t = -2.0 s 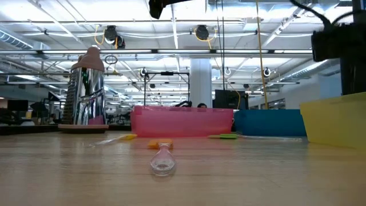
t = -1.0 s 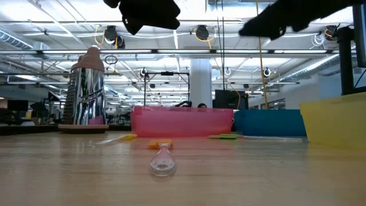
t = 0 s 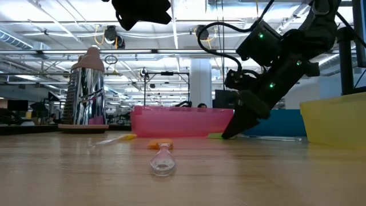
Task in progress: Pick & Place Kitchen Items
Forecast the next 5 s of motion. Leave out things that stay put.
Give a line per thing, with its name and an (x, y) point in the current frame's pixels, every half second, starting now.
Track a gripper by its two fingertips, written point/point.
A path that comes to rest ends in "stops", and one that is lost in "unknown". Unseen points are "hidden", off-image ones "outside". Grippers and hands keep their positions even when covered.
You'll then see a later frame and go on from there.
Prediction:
green spatula with clear handle: (252, 137) (250, 137) (261, 134) (257, 137) (257, 137) (257, 137) (258, 136) (262, 93) (292, 59) (320, 63) hidden
robot's right gripper: (226, 142)/(230, 140) (235, 153)/(235, 151) (231, 134)/(231, 133) (230, 66)/(230, 66) (226, 119)/(226, 116) (222, 146)/(224, 141) (223, 147)/(224, 147) (215, 100)/(215, 100) (239, 36)/(239, 37) (275, 63)/(275, 64) (328, 99)/(328, 100)

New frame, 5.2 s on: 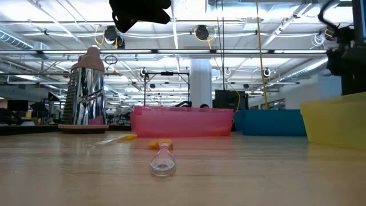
robot's left gripper: (170, 20)/(170, 6) (170, 19)/(170, 5) (170, 19)/(170, 5) (170, 19)/(171, 5) (170, 19)/(171, 5) (159, 36)/(161, 24) (41, 87)/(45, 80) outside outside outside outside
robot's right gripper: (348, 126)/(349, 127) (347, 136)/(349, 137) (341, 133)/(343, 135) (319, 99)/(319, 102) (308, 86)/(307, 88) (275, 39)/(274, 42) (255, 52)/(255, 59) (249, 56)/(250, 64) (249, 56)/(250, 64) (249, 56)/(250, 64) (246, 56)/(247, 63)

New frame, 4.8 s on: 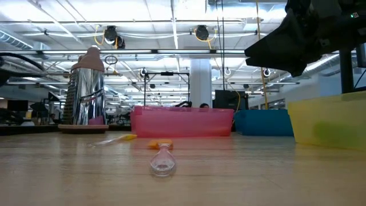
red spatula with clear handle: hidden hidden hidden hidden (7, 132) (43, 95) (132, 9) (148, 11) (150, 14) (156, 23) (153, 23)
robot's left gripper: outside outside outside outside outside (57, 101)/(59, 95) outside outside outside outside outside
robot's right gripper: (246, 57)/(248, 64) (246, 56)/(247, 63) (246, 55)/(247, 64) (245, 56)/(246, 64) (245, 56)/(246, 64) (241, 57)/(242, 66) (233, 48)/(233, 60) (176, 19)/(178, 34) outside/(158, 16) (154, 9)/(156, 23) (155, 21)/(155, 22)

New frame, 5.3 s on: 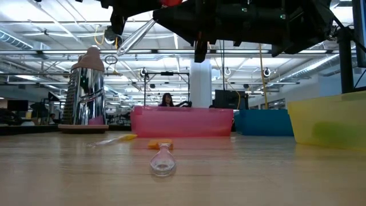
red spatula with clear handle: (151, 23) (151, 29) (152, 28) (152, 28) (152, 30) (152, 31) stops
robot's left gripper: (167, 0)/outside (167, 5)/outside outside outside outside outside (167, 2)/(167, 2) (166, 5)/(166, 5) (166, 8)/(166, 6) (170, 12)/(172, 2) (177, 8)/outside
robot's right gripper: (155, 22)/(155, 22) (154, 31)/(154, 31) (154, 28)/(154, 29) (154, 28)/(154, 29) (153, 29)/(153, 30) (153, 30)/(153, 31) stops

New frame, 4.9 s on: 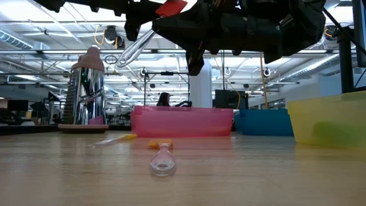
red spatula with clear handle: (152, 33) (152, 35) (152, 35) (152, 41) (152, 42) (152, 43) (153, 46) (152, 45) (153, 42) (158, 49) (192, 49)
robot's left gripper: (177, 8)/outside (184, 13)/(185, 1) (185, 8)/(185, 2) (182, 15)/(182, 15) (178, 18)/(178, 17) (177, 20)/(177, 19) (175, 24)/(175, 24) (174, 26)/(174, 23) (173, 31)/(175, 23) (170, 32)/(172, 22) (170, 31)/(172, 22)
robot's right gripper: (154, 32)/(154, 33) (154, 33)/(154, 34) (154, 33)/(154, 34) (154, 36)/(154, 37) (155, 35)/(154, 36) (155, 35)/(155, 36) (155, 37)/(155, 38) (155, 37)/(155, 38) (154, 37)/(154, 38) (157, 55)/(157, 56) (183, 49)/(182, 51)

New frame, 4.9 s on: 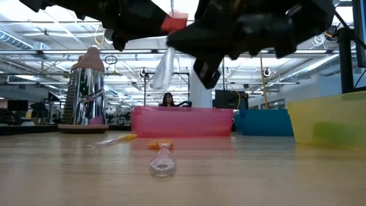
red spatula with clear handle: (169, 51) (284, 39) (326, 52) (352, 60) hidden hidden hidden hidden hidden hidden hidden
robot's left gripper: (170, 30)/(172, 21) (169, 34)/(171, 25) (169, 34)/(171, 25) (169, 34)/(171, 24) (169, 33)/(172, 24) (169, 33)/(172, 24) (166, 41)/(170, 31) (147, 79)/(152, 72) (133, 100)/(140, 96) (124, 110)/(136, 105) (125, 139)/(140, 137)
robot's right gripper: (169, 49)/(169, 51) (268, 32)/(268, 34) outside outside outside outside (316, 47)/(311, 54) (279, 27)/(277, 32) (266, 53)/(265, 56) stops

